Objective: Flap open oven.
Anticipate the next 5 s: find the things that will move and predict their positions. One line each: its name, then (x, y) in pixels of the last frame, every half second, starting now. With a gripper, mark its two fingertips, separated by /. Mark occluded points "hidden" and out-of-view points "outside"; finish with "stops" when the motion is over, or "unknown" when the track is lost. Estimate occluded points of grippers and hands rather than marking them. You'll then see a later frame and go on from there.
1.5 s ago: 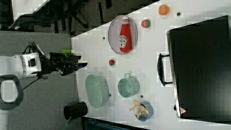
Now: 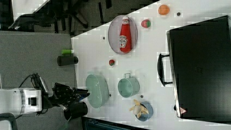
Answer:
blue oven door with black handle: (170, 70) (170, 70) (170, 70) (170, 70) (170, 70) (170, 70) (170, 70) (168, 69) (164, 69) stops
black robot gripper: (90, 94)/(88, 90) (103, 82)/(100, 79) (126, 79)/(122, 77) (147, 76)/(143, 75) (163, 74)/(157, 74) (167, 73)/(160, 73) (169, 73)/(162, 72) (165, 71)/(160, 71) (157, 70)/(154, 69) (157, 71)/(153, 71) (151, 69)/(148, 69)

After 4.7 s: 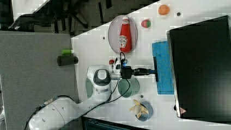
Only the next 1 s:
black robot gripper: (156, 72)/(153, 71) (147, 67)/(144, 67) (137, 63)/(134, 63)

